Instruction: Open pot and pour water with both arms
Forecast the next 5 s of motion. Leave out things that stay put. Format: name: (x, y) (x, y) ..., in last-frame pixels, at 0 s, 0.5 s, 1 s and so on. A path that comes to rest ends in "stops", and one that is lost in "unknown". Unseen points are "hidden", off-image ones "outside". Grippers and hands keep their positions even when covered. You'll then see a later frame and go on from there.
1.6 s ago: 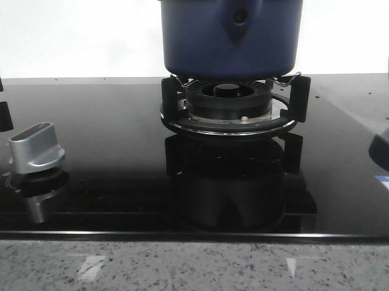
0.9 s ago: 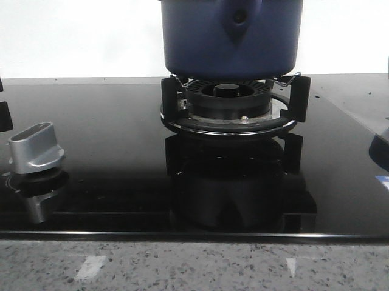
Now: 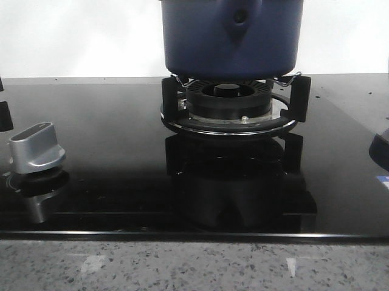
blue bowl: (388, 73) (388, 73) (385, 75) (381, 15) hidden hidden hidden hidden hidden hidden hidden

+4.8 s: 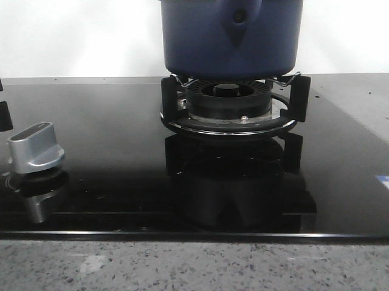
blue bowl: hidden hidden hidden hidden hidden (387, 62) (387, 69) (387, 74) stops

